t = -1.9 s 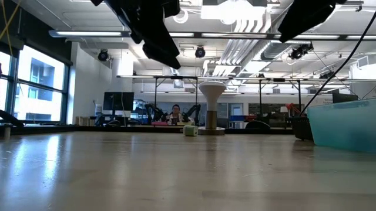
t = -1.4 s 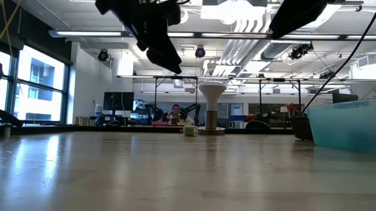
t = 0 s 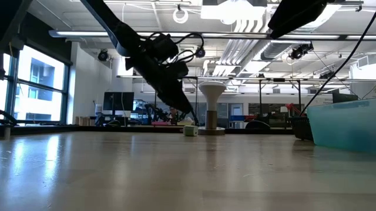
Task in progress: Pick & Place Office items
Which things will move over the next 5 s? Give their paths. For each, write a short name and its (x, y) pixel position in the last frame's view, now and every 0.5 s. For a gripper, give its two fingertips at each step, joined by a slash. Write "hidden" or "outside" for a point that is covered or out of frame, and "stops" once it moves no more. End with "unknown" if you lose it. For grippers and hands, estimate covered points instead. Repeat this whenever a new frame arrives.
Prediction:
small pale green pencil sharpener: (190, 131) (190, 131) (190, 131) (190, 131) (190, 131) (190, 131) (190, 131) (190, 131) (191, 131) (193, 131) (186, 114)
robot's left gripper: (188, 111)/(191, 109) (182, 109)/(187, 114) (188, 109)/(189, 112) (194, 119)/(194, 123) (193, 120)/(195, 122) (191, 124)/(193, 126) (190, 128)/(193, 130) (190, 129)/(193, 131) (191, 129)/(192, 132) (190, 133)/(191, 135) (187, 121)/(188, 122)

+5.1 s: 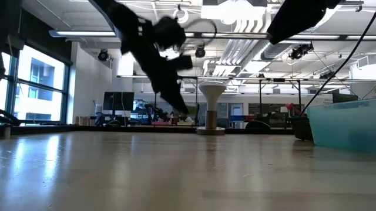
small pale green pencil sharpener: (184, 110) (193, 49) (192, 1) hidden hidden hidden hidden hidden hidden hidden hidden
robot's left gripper: (186, 113)/(186, 114) (188, 56)/(187, 60) outside/(191, 0) outside outside outside outside outside/(221, 5) (219, 12)/(222, 20) (213, 26)/(214, 35) (211, 37)/(209, 46)
robot's right gripper: (268, 34)/(271, 43) (239, 23)/(248, 41) outside/(222, 15) outside/(212, 1) outside outside outside outside (366, 30)/(362, 42) outside outside

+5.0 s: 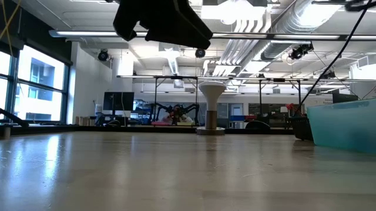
robot's left gripper: (211, 37)/(209, 46) (210, 39)/(207, 48) (209, 40)/(206, 49) (190, 33)/(187, 40) (127, 45)/(112, 30) (100, 65)/(90, 53) (62, 75)/(60, 54) (3, 73)/(2, 61) outside outside outside
robot's right gripper: outside outside outside outside (335, 41)/(336, 55) (284, 1)/(285, 19) (248, 16)/(256, 28) (237, 35)/(246, 45) (225, 23)/(232, 32) (217, 30)/(223, 39) (216, 23)/(219, 37)

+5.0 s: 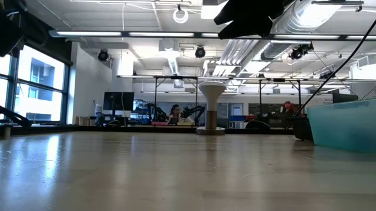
robot's left gripper: outside outside outside outside (5, 112)/(2, 113) (111, 59)/(112, 57) outside outside outside outside outside
robot's right gripper: (216, 23)/(219, 37) (216, 23)/(219, 37) (216, 22)/(220, 37) (216, 21)/(220, 37) (218, 18)/(220, 36) (214, 3)/(215, 25) (190, 1)/(188, 17) outside outside outside outside/(202, 2)

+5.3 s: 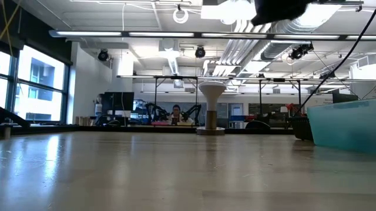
robot's left gripper: outside outside (167, 10)/outside (170, 6)/outside outside outside outside outside outside outside outside
robot's right gripper: (254, 14)/(251, 21) (341, 48)/(334, 57) outside outside outside outside outside (348, 71)/(352, 72) (291, 41)/(293, 46) (266, 7)/(267, 17) outside/(259, 0)

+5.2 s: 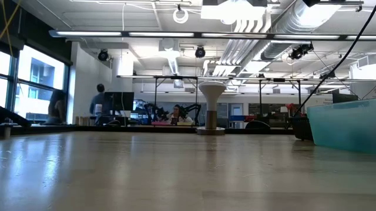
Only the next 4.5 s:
robot's left gripper: outside (44, 26)/outside (40, 46)/outside (23, 86)/outside (14, 99)/outside (14, 100)/outside outside outside outside outside
robot's right gripper: outside outside outside outside outside outside outside/(241, 0) outside/(240, 2) outside/(240, 2) outside

